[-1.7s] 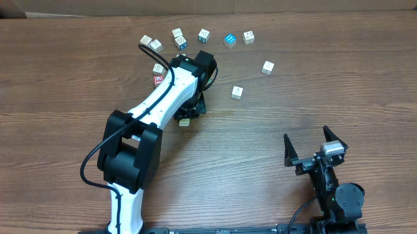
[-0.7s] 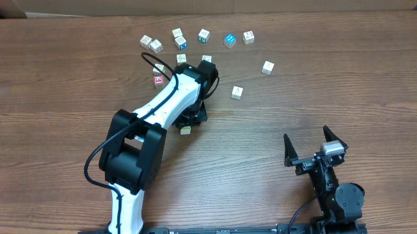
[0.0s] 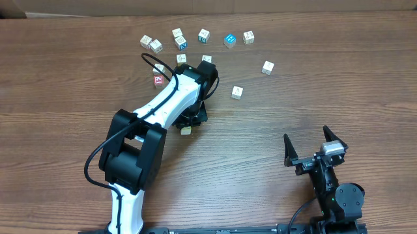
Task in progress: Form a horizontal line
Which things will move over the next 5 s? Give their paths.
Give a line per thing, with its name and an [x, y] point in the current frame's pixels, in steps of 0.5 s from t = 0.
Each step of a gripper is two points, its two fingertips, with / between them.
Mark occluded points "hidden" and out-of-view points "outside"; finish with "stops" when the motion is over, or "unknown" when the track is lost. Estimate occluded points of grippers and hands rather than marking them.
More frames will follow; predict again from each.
robot's left gripper: [182, 127]/[189, 126] [178, 127]/[193, 125] [177, 128]/[194, 125] [176, 127]/[195, 124] [176, 127]/[196, 124] [178, 126]/[195, 124] [184, 127]/[193, 126] [184, 127]/[194, 126] [185, 127]/[193, 126] [182, 127]/[196, 126] [177, 124]/[205, 122]

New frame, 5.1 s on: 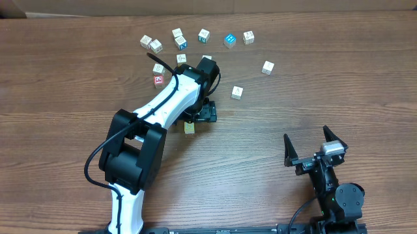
green number 4 block: hidden hidden hidden [205, 81] [205, 81] hidden hidden hidden [183, 77] [183, 77] hidden
robot's left gripper: [177, 122]/[206, 120] [181, 111]/[210, 112] [178, 55]/[205, 53] [213, 50]/[220, 50] [215, 74]/[220, 74] [202, 80]/[207, 80] [194, 58]/[206, 58] [197, 45]/[213, 45] [199, 53]/[213, 53] [199, 57]/[212, 56] [203, 57]/[214, 57]

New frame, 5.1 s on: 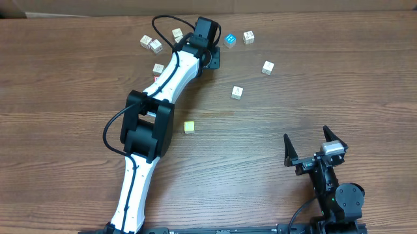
white picture block: hidden hidden hidden hidden [177, 93] [172, 103] [167, 119] [168, 125] stops
robot's left gripper: [203, 58]/[214, 58] [204, 58]/[214, 57] [206, 58]/[211, 58] [197, 52]/[203, 52] [186, 80]/[193, 80] [161, 96]/[167, 95] [163, 115]/[169, 114] [167, 122]/[172, 121] [165, 123]/[173, 122] [164, 124]/[173, 122] [163, 121]/[174, 119]

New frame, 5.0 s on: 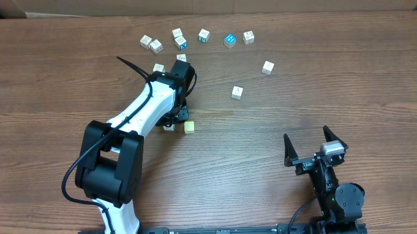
robot's left gripper: [163, 121]/[174, 119] [166, 112]/[170, 111] [167, 115]/[167, 115] [167, 118]/[168, 118] [166, 118]/[166, 118] [157, 116]/[157, 115] [158, 124]/[158, 123] [159, 124]/[159, 124] [160, 125]/[160, 125] [162, 128]/[162, 128] [164, 123]/[164, 123]

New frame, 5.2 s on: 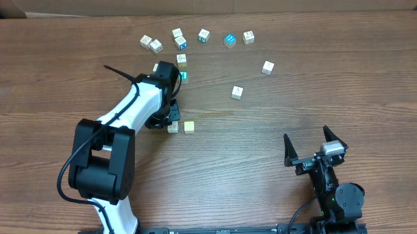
white picture block: [173, 127] [177, 127] [180, 128] stops
robot's left gripper: [165, 123]/[165, 123] [167, 124]/[167, 124] [172, 125]/[173, 125] [174, 110]/[174, 110] [182, 114]/[182, 114] [182, 116]/[182, 116] [183, 118]/[183, 118] [183, 118]/[183, 118] [181, 115]/[181, 115] [167, 106]/[190, 103] [172, 124]/[201, 122]

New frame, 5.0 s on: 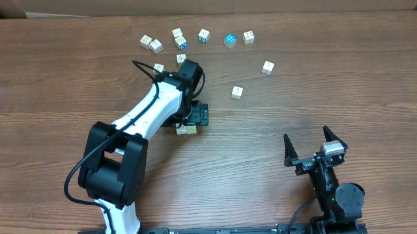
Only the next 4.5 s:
robot's left gripper: [172, 124]/[201, 122] [177, 125]/[196, 124] [178, 125]/[195, 124] [175, 120]/[201, 119] [154, 108]/[183, 103] [119, 110]/[146, 99] [105, 114]/[132, 101] stops

